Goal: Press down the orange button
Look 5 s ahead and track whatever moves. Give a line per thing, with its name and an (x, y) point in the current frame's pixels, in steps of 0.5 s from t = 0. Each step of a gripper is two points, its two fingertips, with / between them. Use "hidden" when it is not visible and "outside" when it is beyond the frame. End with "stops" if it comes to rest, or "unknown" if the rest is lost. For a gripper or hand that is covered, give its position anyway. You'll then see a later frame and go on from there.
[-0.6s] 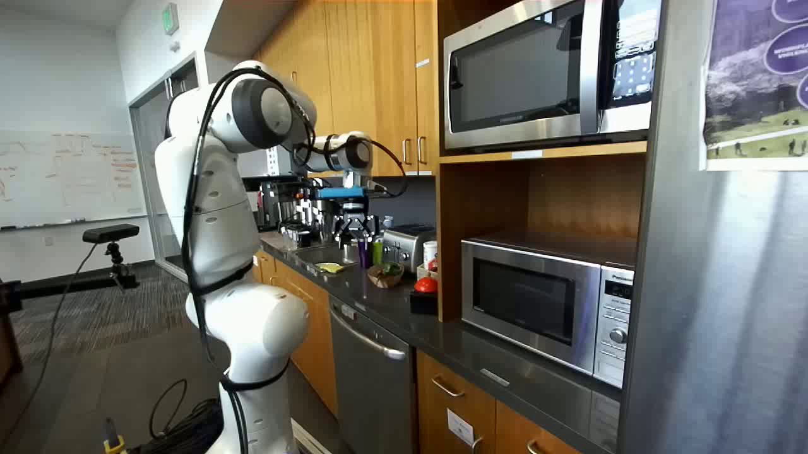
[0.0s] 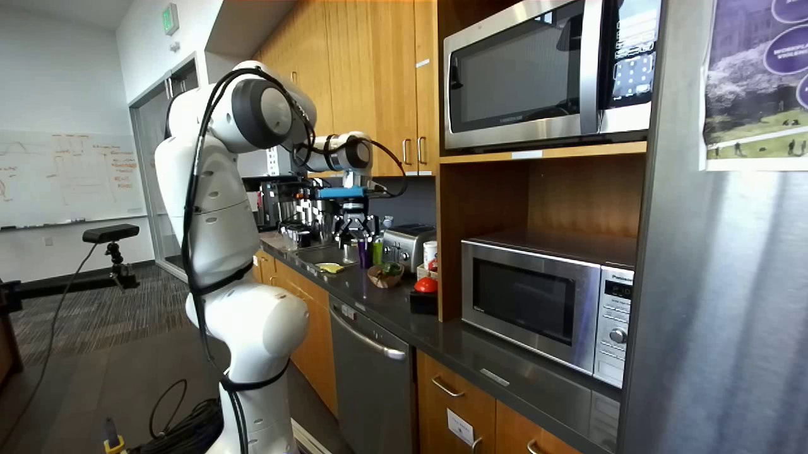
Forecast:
gripper: (367, 251)/(343, 250) (375, 256)/(351, 255) (383, 272)/(358, 271) (393, 275)/(369, 276) (407, 271)/(384, 272) (417, 275)/(407, 276) (424, 275)/(424, 275) (425, 277)/(425, 277) (419, 266)/(418, 266) (399, 252)/(398, 253) (374, 243)/(374, 243)

